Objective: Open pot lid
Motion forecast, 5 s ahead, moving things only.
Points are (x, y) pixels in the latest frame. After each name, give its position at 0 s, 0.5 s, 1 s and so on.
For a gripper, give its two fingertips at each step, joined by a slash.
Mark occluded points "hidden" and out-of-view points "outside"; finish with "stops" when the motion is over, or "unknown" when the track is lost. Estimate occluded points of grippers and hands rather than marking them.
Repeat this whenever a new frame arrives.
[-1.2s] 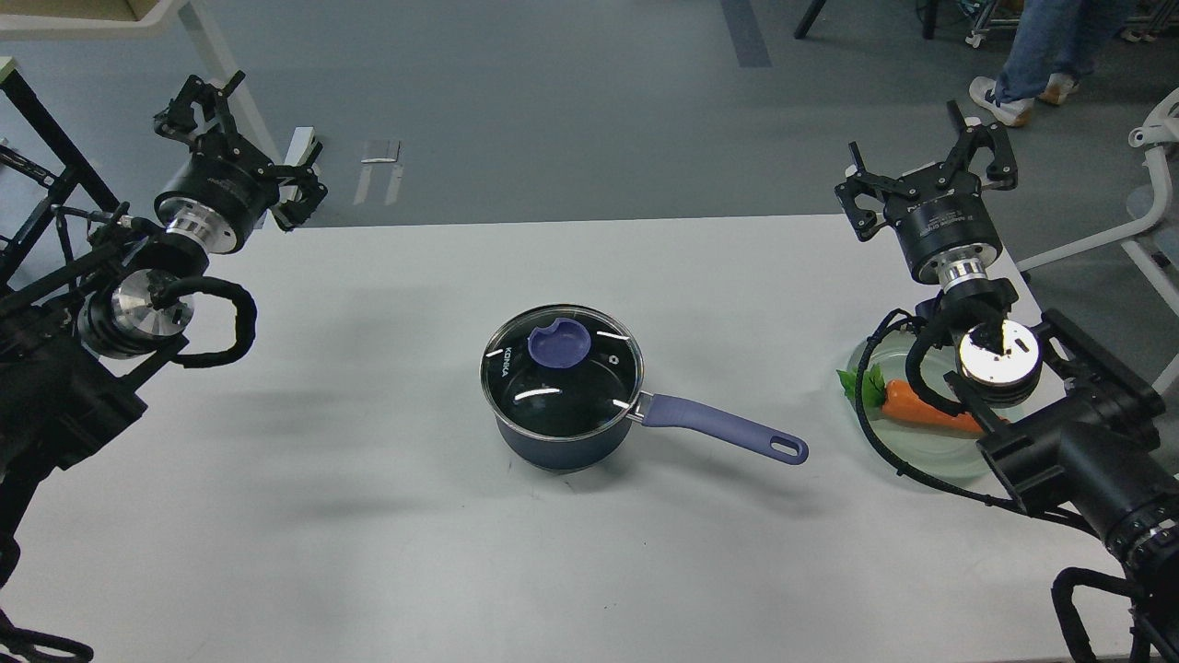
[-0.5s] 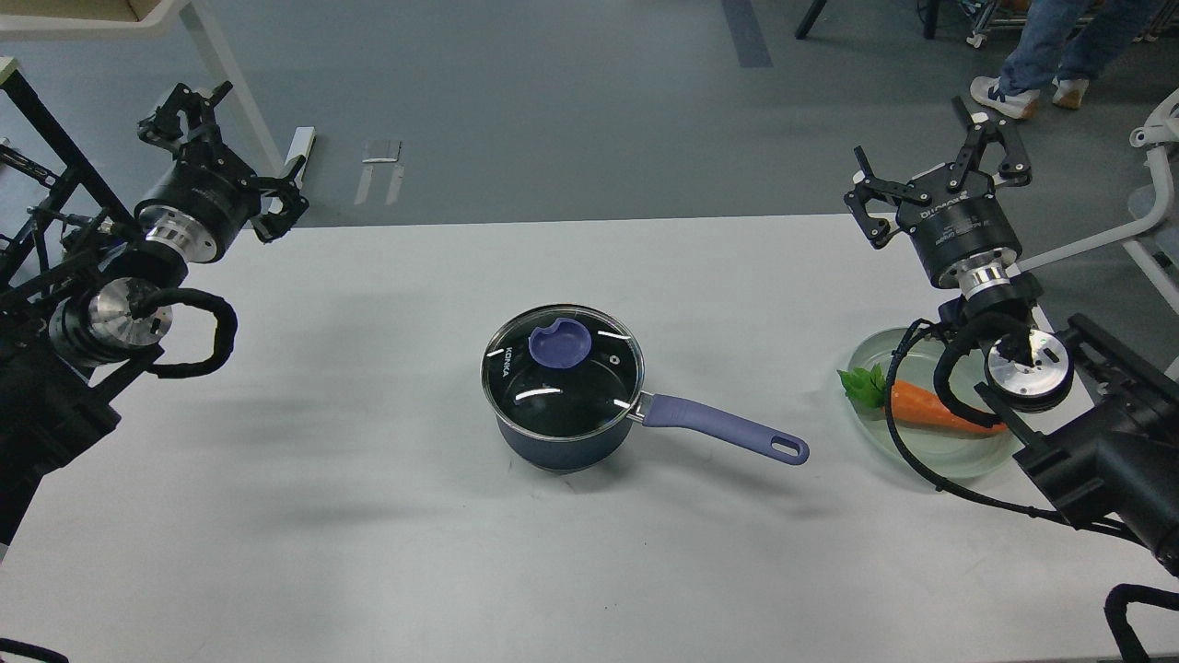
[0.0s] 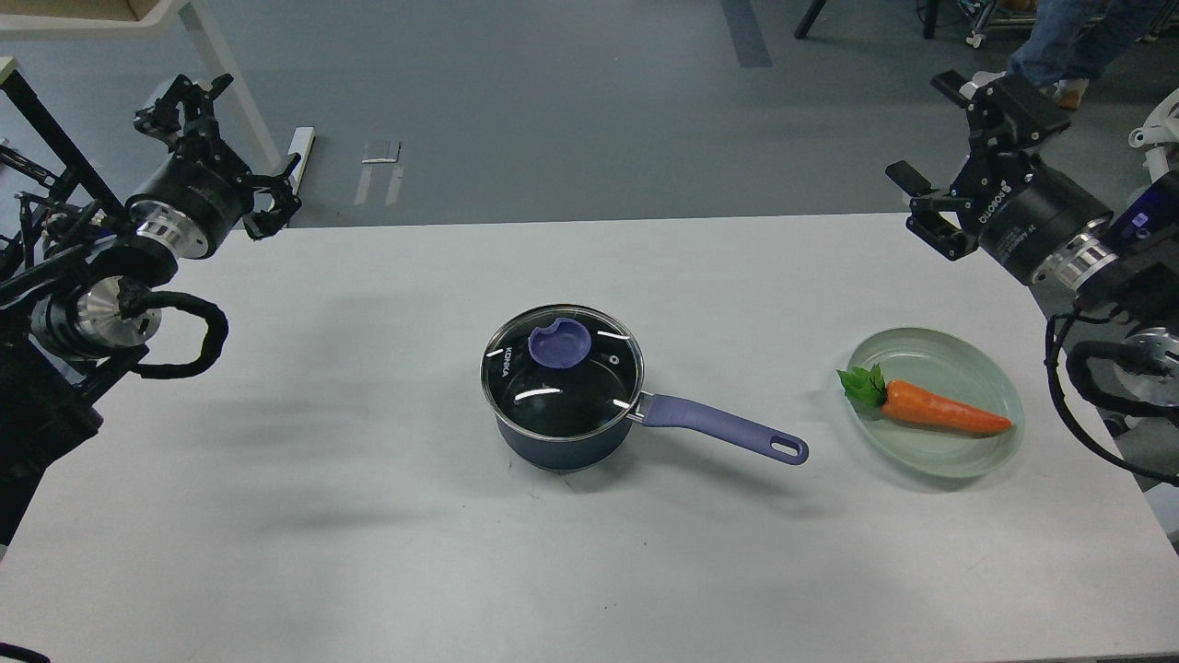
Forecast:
glass lid with purple knob: (562, 370) (562, 370) (562, 370) (563, 369) (564, 366) (565, 359) (566, 358) (566, 361) (568, 359) (516, 331) (359, 346)
robot's left gripper: (228, 77)/(292, 150) (238, 74)/(297, 150) (250, 71)/(306, 149) (250, 72)/(306, 150) (248, 73)/(304, 150) (318, 50)/(351, 133) (617, 238)/(568, 225) (603, 352)/(559, 301) (588, 364)/(562, 333) (567, 310)/(546, 286) (322, 345)/(298, 329)
robot's right gripper: (939, 69)/(892, 154) (748, 272)/(793, 263) (685, 426)/(712, 383) (695, 428)/(710, 402) (695, 431)/(702, 417) (695, 423)/(702, 410) (693, 426)/(701, 413) stops

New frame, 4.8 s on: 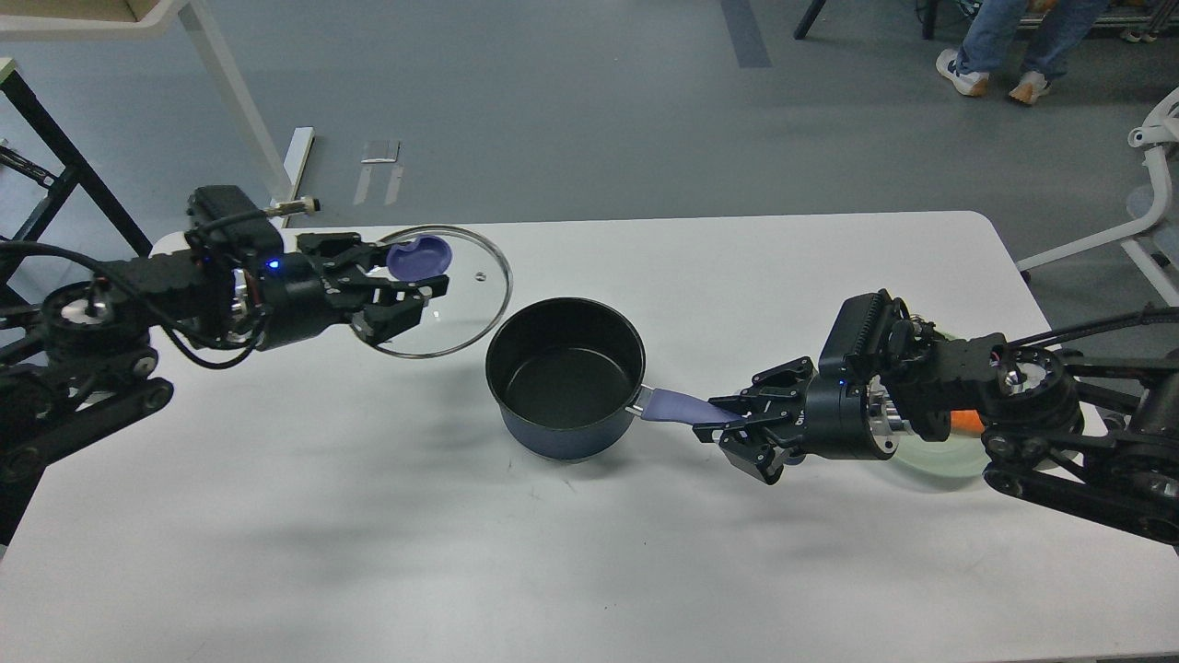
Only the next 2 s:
glass lid with purple knob: (433, 291) (274, 415) (286, 442) stops
robot's left gripper: (424, 286)/(401, 266) (287, 405)/(262, 389) (306, 438)/(262, 409) (303, 330)/(248, 317) (207, 115)/(211, 182)
robot's right gripper: (694, 429)/(701, 416) (698, 434)/(705, 421) (695, 439)/(708, 416) (681, 420)/(720, 370) (816, 94)/(848, 136)

